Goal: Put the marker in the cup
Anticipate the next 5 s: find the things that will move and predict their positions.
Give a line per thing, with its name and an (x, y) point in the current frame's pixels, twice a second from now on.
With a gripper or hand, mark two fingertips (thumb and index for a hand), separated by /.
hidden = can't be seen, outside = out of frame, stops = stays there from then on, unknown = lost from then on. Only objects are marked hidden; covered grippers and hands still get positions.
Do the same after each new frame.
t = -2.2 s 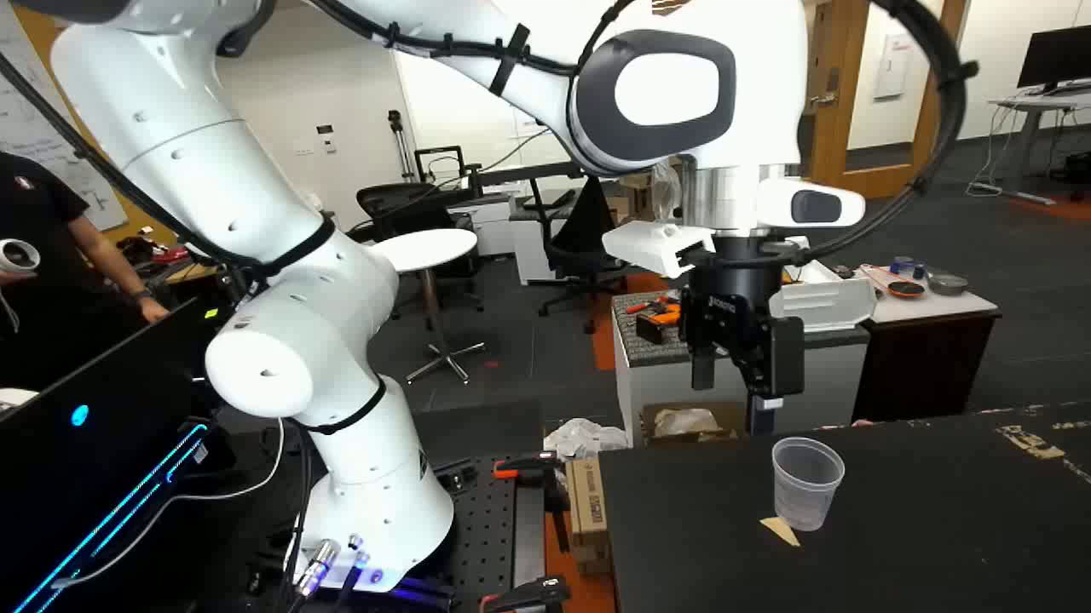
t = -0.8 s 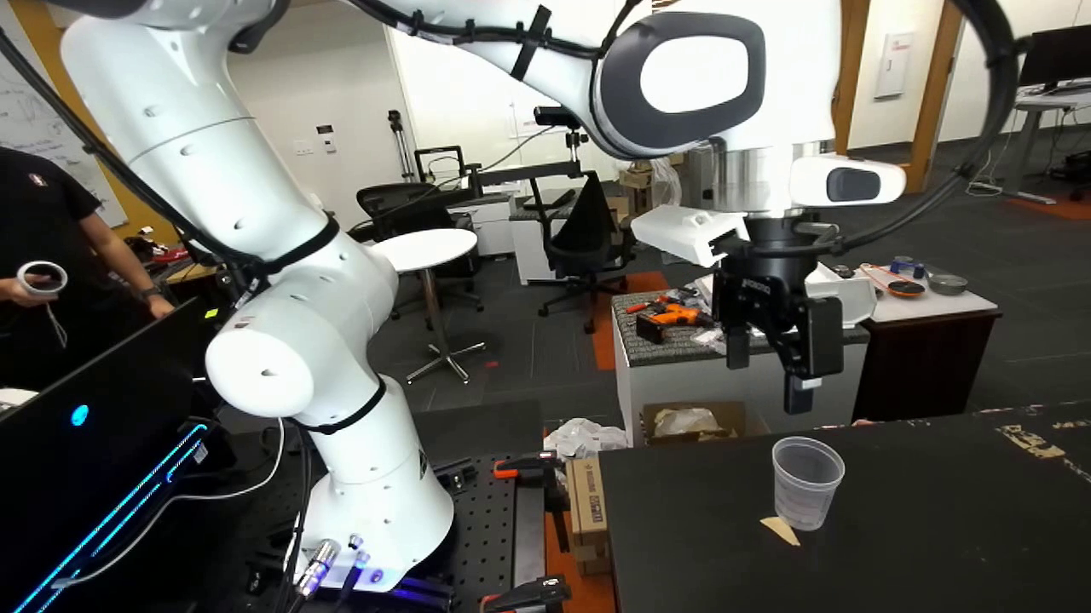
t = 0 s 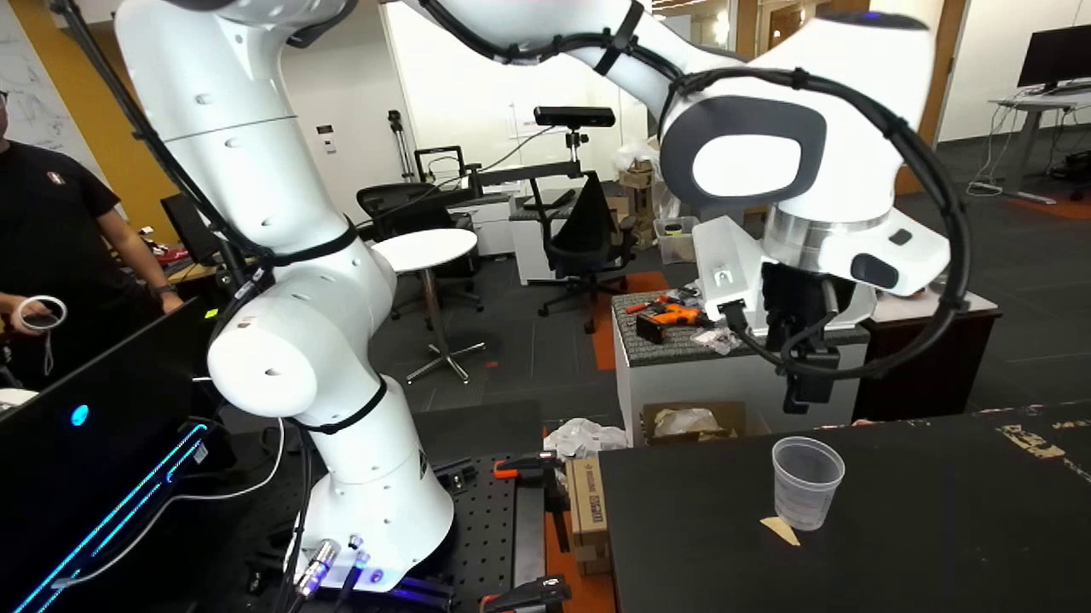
human hand on the left: (31, 312)/(44, 327) (24, 323)/(36, 338) (18, 324)/(30, 339) (31, 314)/(45, 329) (47, 303)/(64, 317) (48, 310)/(63, 323) (44, 319)/(58, 333) (37, 328)/(50, 342) (30, 338)/(42, 351) stops
gripper: (797, 411)/(777, 354) (812, 455)/(815, 395) (819, 493)/(845, 437) (834, 502)/(865, 445) (847, 507)/(887, 457) (855, 550)/(901, 503) (865, 591)/(913, 543) (885, 611)/(927, 564) outside/(923, 594) outside outside

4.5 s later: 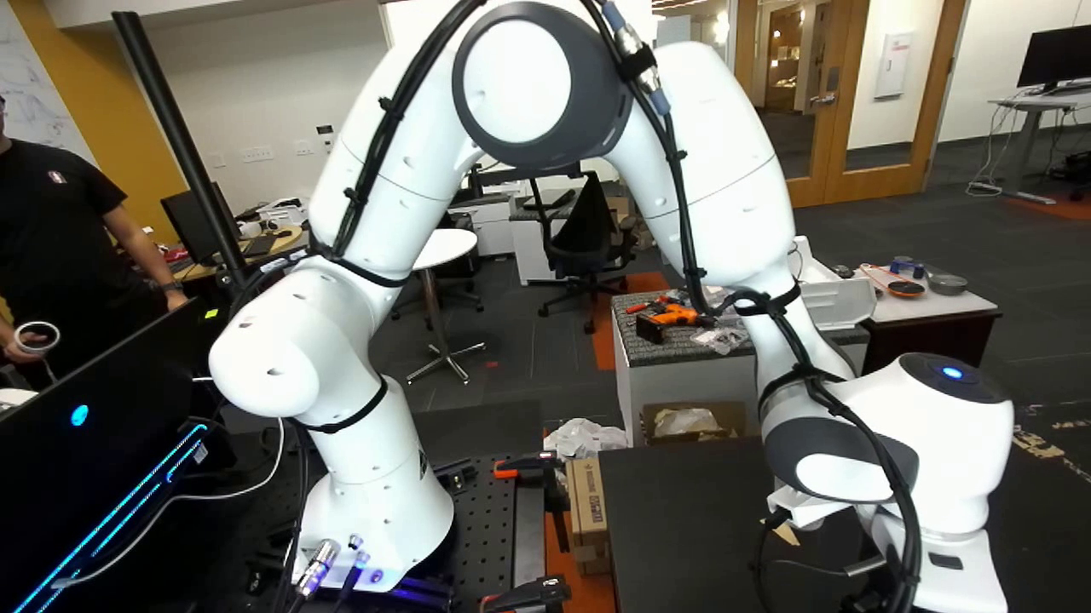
red-capped marker: hidden hidden hidden hidden hidden hidden hidden hidden hidden (911, 596) (898, 558)
human hand on the left: (29, 339)/(41, 352) (27, 344)/(39, 359) (27, 346)/(39, 361) (27, 347)/(38, 363) (27, 349)/(37, 364) (26, 349)/(37, 364) (25, 347)/(35, 362) (19, 328)/(32, 343) (16, 307)/(30, 322) (19, 290)/(34, 304) (36, 278)/(52, 291)
gripper: outside outside outside outside outside outside outside outside outside outside (888, 567)/(897, 555)

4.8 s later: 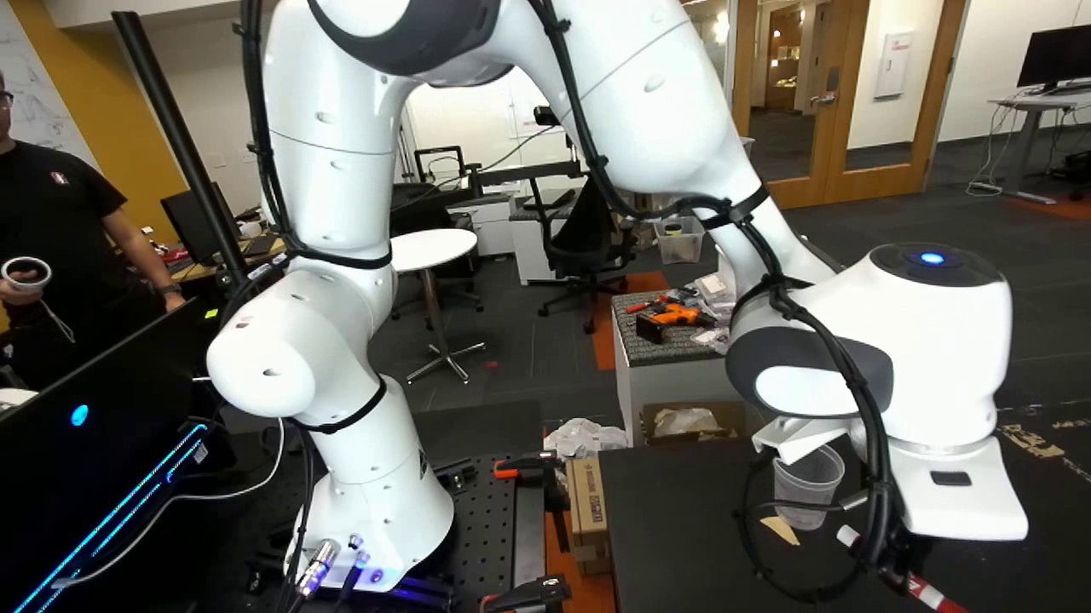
red-capped marker: (907, 579) (885, 527) (862, 475) (868, 454) (878, 438) (905, 412) (929, 417) (921, 416) (908, 420) (896, 435) (866, 426)
human hand on the left: (24, 281)/(41, 295) (53, 274)/(70, 286) (83, 267)/(98, 277) (96, 264)/(112, 274) (106, 262)/(123, 273) (113, 269)/(130, 279) (114, 271)/(131, 281) (114, 269)/(131, 280) (114, 274)/(131, 284) (113, 273)/(130, 283) (105, 268)/(124, 277)
human hand on the right: (169, 310)/(184, 306) (169, 310)/(184, 306) (169, 310)/(184, 306) (169, 310)/(184, 306) (169, 310)/(184, 306) (167, 312)/(182, 307) (166, 312)/(181, 308) (158, 316)/(175, 312) (141, 324)/(160, 319) stops
gripper: (900, 591)/(911, 579) (870, 530)/(876, 517) (858, 480)/(862, 469) (861, 458)/(865, 449) (876, 449)/(881, 443) (903, 422)/(906, 416) (931, 426)/(933, 420) (923, 426)/(925, 419) (907, 428)/(909, 422) (895, 446)/(895, 441) (867, 430)/(865, 424)

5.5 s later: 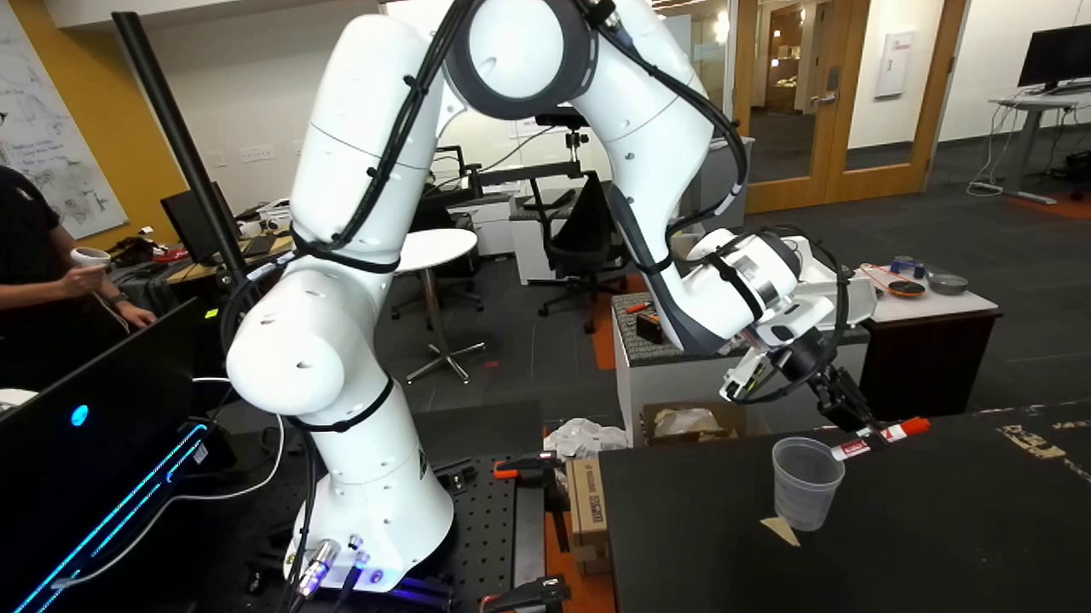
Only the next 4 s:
red-capped marker: (880, 438) (874, 454) (847, 451) (804, 486) stops
human hand on the left: (89, 264)/(107, 271) (87, 264)/(106, 271) (89, 264)/(107, 271) (90, 264)/(109, 271) (80, 255)/(97, 262) (58, 253)/(74, 263) (34, 261)/(51, 271) (27, 261)/(44, 271) (20, 261)/(37, 271)
gripper: (880, 446)/(879, 439) (876, 463)/(876, 456) (847, 458)/(846, 452) (835, 451)/(831, 436) (837, 454)/(832, 427) (835, 461)/(847, 430) (841, 489)/(857, 445) (794, 535)/(802, 480) (796, 535)/(800, 476)

